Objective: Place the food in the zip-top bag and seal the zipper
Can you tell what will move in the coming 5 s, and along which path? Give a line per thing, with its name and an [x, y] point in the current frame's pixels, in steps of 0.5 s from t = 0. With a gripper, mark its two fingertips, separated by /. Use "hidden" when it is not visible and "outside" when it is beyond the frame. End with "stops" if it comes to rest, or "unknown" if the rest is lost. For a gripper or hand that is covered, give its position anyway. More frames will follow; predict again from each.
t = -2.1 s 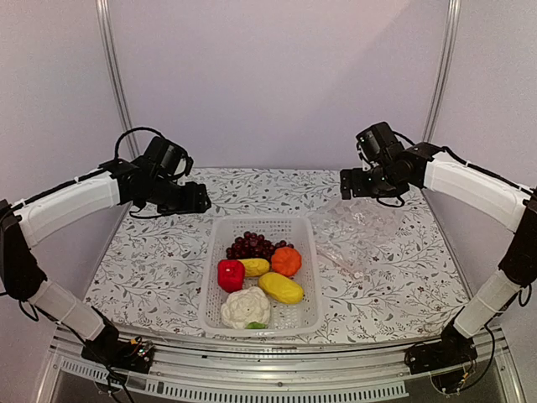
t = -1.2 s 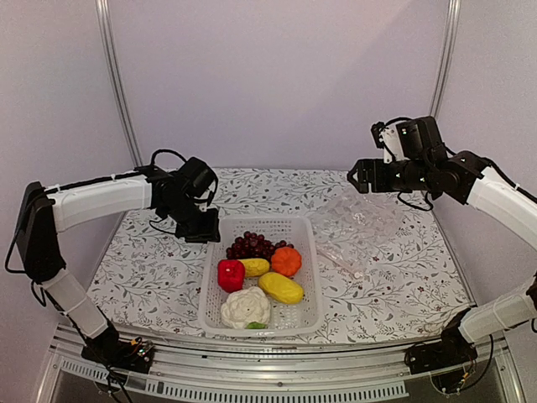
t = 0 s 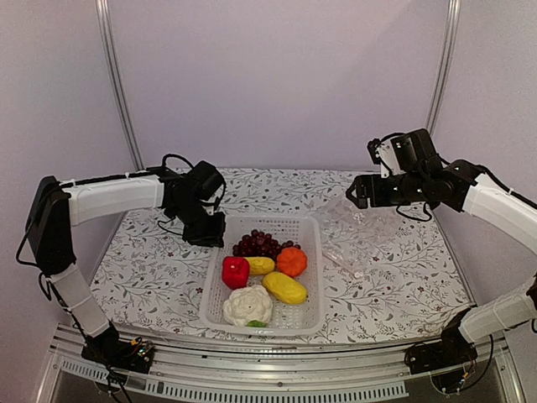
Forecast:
white plastic basket: [264, 273] [252, 246] [244, 223] stops
clear zip-top bag: [352, 230] [352, 230] [352, 230] [352, 230] [352, 229] [351, 222] [346, 209] [341, 195] [339, 192] [338, 195] [337, 197]
red bell pepper: [235, 272] [225, 245] [220, 222] stops
small orange pumpkin: [292, 261] [275, 234] [268, 212] stops
wrinkled yellow squash: [255, 265] [241, 239] [235, 218] stops
smooth yellow mango: [284, 288] [273, 258] [263, 234] stops
bunch of purple grapes: [263, 245] [248, 222] [244, 203] stops
white cauliflower: [248, 306] [238, 273] [232, 246] stops
robot's left gripper: [218, 246]/[221, 246] [202, 218]/[205, 218] [196, 187]/[211, 185] [171, 168]/[188, 162] [169, 168]/[186, 161] [173, 164]/[189, 157] [229, 169]/[246, 164] [283, 177]/[300, 173] [307, 182]/[310, 181] [315, 179]/[315, 179] [315, 179]/[315, 179]
robot's right gripper: [348, 194]/[375, 192] [350, 204]/[377, 201] [345, 236]/[363, 228] [323, 250]/[337, 237] [322, 253]/[334, 240] [338, 221]/[341, 219] [341, 192]/[341, 192] [331, 185]/[331, 185] [326, 181]/[329, 180] [328, 181]/[339, 178] [318, 186]/[332, 180]

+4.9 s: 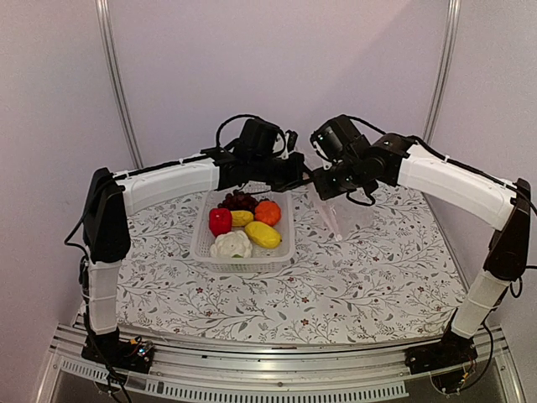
clear zip-top bag: [337, 197] [336, 196] [335, 187] [341, 175] [358, 167] [360, 184] [344, 198] [342, 199] [341, 201] [341, 202] [337, 199]
red bell pepper: [220, 222] [220, 222] [220, 222] [220, 222] [220, 222] [220, 222] [220, 222] [220, 222] [221, 222] [226, 214] [242, 161]
robot's left gripper: [315, 179]/[315, 179] [314, 177]/[314, 177] [312, 169]/[312, 169] [308, 173]/[315, 169] [295, 158]/[315, 154] [229, 208]/[253, 208] [216, 221]/[242, 221] [211, 213]/[237, 214] [208, 220]/[234, 221] [214, 218]/[235, 218] [234, 154]/[254, 149]
robot's right gripper: [319, 185]/[333, 180] [311, 188]/[330, 181] [323, 183]/[337, 177] [357, 160]/[357, 160] [373, 159]/[373, 159] [363, 186]/[363, 186] [343, 199]/[343, 199] [341, 200]/[341, 200] [340, 201]/[340, 201] [340, 203]/[340, 203] [335, 200]/[335, 200]

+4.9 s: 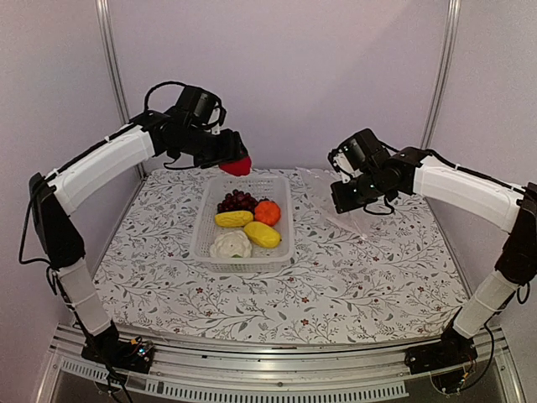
clear zip-top bag: [338, 201] [331, 191] [332, 198] [329, 201] [333, 196] [333, 196] [333, 181] [367, 159] [362, 188] [358, 198] [358, 196]
red bell pepper: [235, 162] [288, 153] [299, 167] [306, 175] [356, 232] [355, 232] [338, 221] [365, 198] [381, 208] [383, 214] [380, 219]
robot's left gripper: [227, 161]/[247, 156] [280, 153]/[295, 149] [290, 165]/[306, 161] [293, 169]/[318, 162] [279, 133]/[302, 126] [287, 172]/[302, 168] [313, 156]/[313, 156] [293, 157]/[314, 153] [229, 210]/[259, 211] [250, 206]/[275, 205] [258, 214]/[279, 212]
robot's right gripper: [337, 202]/[337, 202] [323, 185]/[323, 185] [317, 176]/[317, 176] [321, 173]/[321, 173] [327, 172]/[327, 172] [327, 174]/[327, 174] [342, 163]/[342, 163] [383, 141]/[383, 141] [361, 191]/[361, 191] [353, 191]/[353, 191] [355, 188]/[356, 188]

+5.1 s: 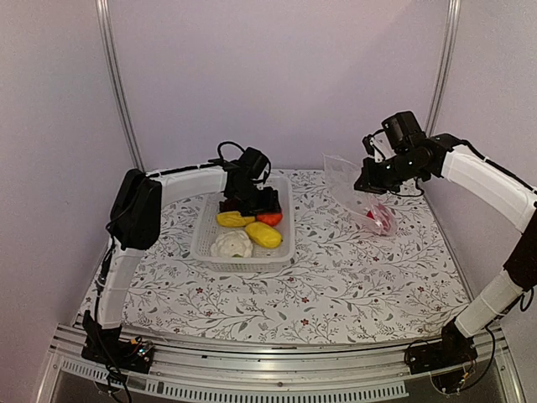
clear zip-top bag: [358, 196] [358, 199] [350, 202] [344, 200] [341, 195] [349, 190] [365, 190] [367, 194] stops
red bell pepper: [380, 219] [379, 220] [371, 224] [365, 228] [360, 233] [363, 233] [381, 230] [385, 229] stops
small orange pumpkin: [269, 213] [263, 188] [305, 159] [332, 177] [351, 219] [361, 229] [379, 227] [383, 228] stops
robot's left gripper: [260, 214]/[279, 211] [253, 192]/[274, 189] [290, 143]/[306, 141] [314, 169]/[331, 168] [301, 144]/[331, 142] [237, 130]/[270, 129] [222, 196]/[251, 198] [227, 204]/[249, 203] [226, 210]/[248, 216] [229, 210]/[247, 221] [235, 218]/[250, 227]
robot's right gripper: [356, 187]/[356, 187] [356, 191]/[357, 191] [345, 186]/[345, 186] [339, 173]/[339, 173] [341, 174]/[341, 174] [358, 158]/[358, 158] [384, 150]/[384, 150] [364, 170]/[364, 170] [364, 173]/[364, 173] stops

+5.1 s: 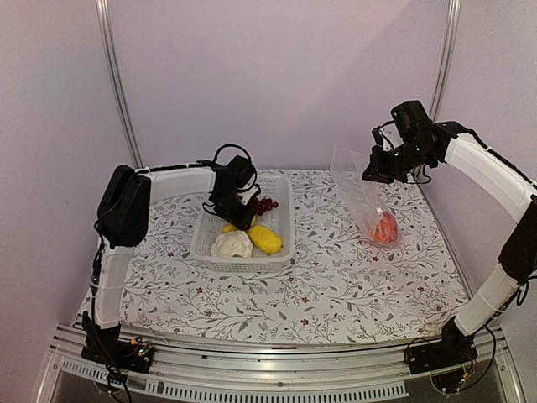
clear zip-top bag: [365, 196] [364, 197] [364, 197] [364, 198] [365, 198] [361, 198] [350, 197] [342, 200] [352, 194] [368, 181] [363, 189]
red bell pepper: [385, 229] [384, 230] [384, 231] [384, 232] [383, 233] [378, 235] [363, 239] [347, 244] [360, 235] [377, 223] [362, 240]
small orange pumpkin: [383, 229] [382, 230] [382, 231] [381, 231] [381, 232] [375, 234] [362, 237] [347, 240] [360, 233] [377, 221] [362, 234]
wrinkled yellow squash: [239, 223] [238, 222] [238, 222] [238, 223] [238, 196] [264, 137] [312, 130] [331, 176] [342, 219] [359, 207] [350, 220]
robot's left gripper: [235, 221]/[248, 228] [242, 175]/[254, 177] [236, 192]/[255, 196] [231, 221]/[248, 227] [233, 205]/[245, 209] [262, 127]/[273, 126] [320, 117]/[329, 118] [321, 132]/[342, 131] [287, 94]/[318, 95] [238, 173]/[265, 175] [256, 224]/[280, 218]
robot's right gripper: [363, 178]/[364, 178] [362, 177]/[362, 177] [362, 179]/[362, 179] [364, 178]/[364, 178] [367, 184]/[367, 184] [363, 181]/[363, 181] [349, 175]/[349, 175] [346, 170]/[346, 170] [349, 169]/[349, 169] [383, 151]/[383, 151] [379, 159]/[379, 159]

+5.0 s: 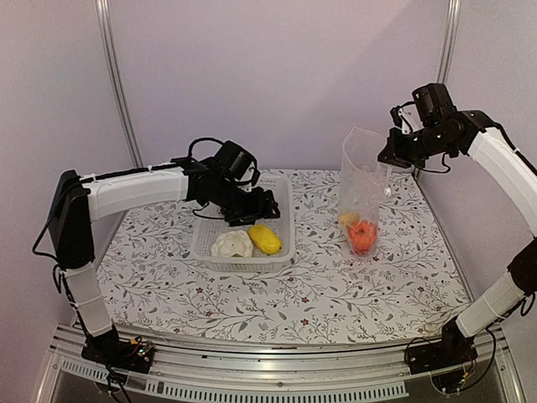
clear zip-top bag: [363, 189] [358, 190] [357, 192] [355, 194] [346, 200] [339, 207] [337, 209] [338, 205] [345, 204] [361, 197] [377, 190]
red bell pepper: [362, 240] [352, 239] [351, 240] [350, 241] [348, 243] [347, 248] [345, 252] [342, 254] [345, 256] [364, 246] [384, 236]
small orange pumpkin: [362, 234] [351, 236] [350, 236] [349, 238] [347, 241] [346, 245] [344, 248] [341, 249] [345, 249] [363, 240] [383, 230]
wrinkled yellow squash: [350, 220] [337, 219] [336, 220] [334, 222] [329, 227] [326, 233] [324, 236] [323, 236] [328, 235] [349, 226] [370, 217]
smooth yellow mango: [264, 238] [264, 238] [264, 232] [267, 169] [295, 108] [316, 167] [321, 228] [321, 225] [328, 225] [349, 216] [370, 207]
robot's left gripper: [256, 222]/[280, 216] [258, 235]/[282, 224] [259, 246]/[278, 236] [254, 199]/[272, 192] [291, 106]/[309, 107] [322, 134]/[342, 142] [306, 125]/[340, 137] [274, 105]/[310, 116] [256, 129]/[290, 138] [224, 158]/[257, 163] [218, 190]/[236, 191]
robot's right gripper: [379, 159]/[379, 159] [376, 167]/[376, 167] [375, 167]/[375, 167] [375, 174]/[375, 174] [354, 168]/[355, 168] [348, 171]/[348, 171] [347, 169]/[347, 169] [349, 169]/[349, 169] [356, 168]/[356, 168] [373, 151]/[373, 151] [385, 160]/[386, 160]

